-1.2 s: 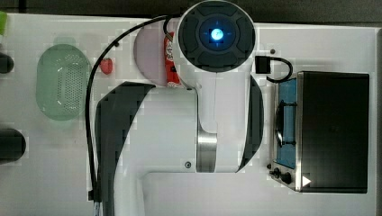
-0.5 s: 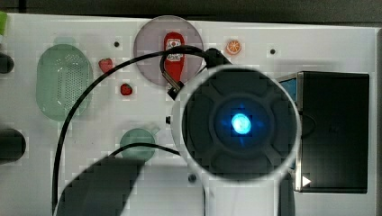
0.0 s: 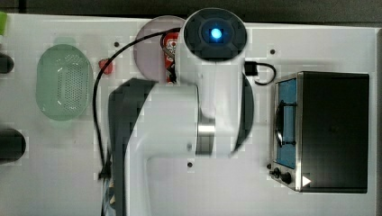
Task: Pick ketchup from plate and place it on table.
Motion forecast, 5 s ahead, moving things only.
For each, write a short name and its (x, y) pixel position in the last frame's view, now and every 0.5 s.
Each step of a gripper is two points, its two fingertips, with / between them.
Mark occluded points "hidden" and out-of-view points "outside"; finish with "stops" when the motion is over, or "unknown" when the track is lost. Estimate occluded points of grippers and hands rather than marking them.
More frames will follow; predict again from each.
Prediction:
gripper: (210, 105)/(181, 82) (197, 95)/(169, 83) (193, 75)/(165, 70) (193, 74)/(167, 70) (189, 71)/(165, 69) (186, 66)/(164, 64) (185, 63)/(169, 61) (187, 63)/(170, 61) (195, 50)/(173, 44) (227, 70)/(203, 60) (233, 108)/(214, 97)

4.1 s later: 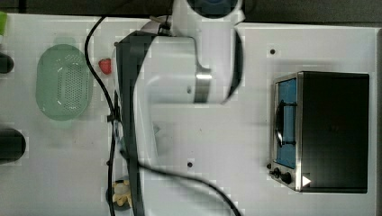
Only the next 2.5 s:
gripper: (200, 49)/(177, 43) (230, 78)/(208, 68) (229, 110)/(211, 99) (215, 134)/(198, 126) (212, 138)/(194, 129) (216, 141)/(194, 127)

